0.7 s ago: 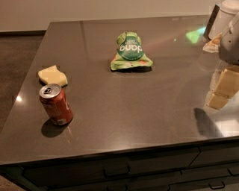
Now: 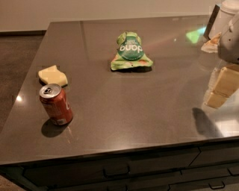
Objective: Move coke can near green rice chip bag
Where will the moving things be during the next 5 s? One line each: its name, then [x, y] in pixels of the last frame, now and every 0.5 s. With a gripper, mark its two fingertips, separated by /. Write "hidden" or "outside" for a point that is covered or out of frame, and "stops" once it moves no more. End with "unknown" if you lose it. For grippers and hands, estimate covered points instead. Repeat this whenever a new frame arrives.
red coke can: [56, 105] [56, 105] [56, 105] [56, 105] [56, 105] [56, 105] [56, 105] [56, 105] [56, 105] [56, 104] [67, 96]
robot gripper with beige fingers: [207, 109]/[202, 49] [183, 104]/[182, 49] [154, 104]/[157, 50] [122, 107]/[131, 53] [93, 113]/[105, 58] [74, 118]/[88, 64] [61, 123]/[75, 69] [54, 125]/[68, 71] [50, 119]/[61, 79] [48, 111]/[56, 86] [59, 100]/[67, 79]

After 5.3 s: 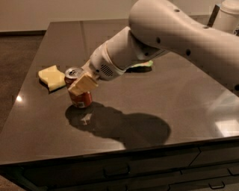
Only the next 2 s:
red coke can: [78, 88] [98, 79] [111, 75] [117, 71] [121, 69]
robot gripper with beige fingers: [71, 91]/[77, 72] [91, 80]/[97, 64] [105, 75]/[111, 61] [112, 72]/[117, 58] [116, 69]/[121, 56]

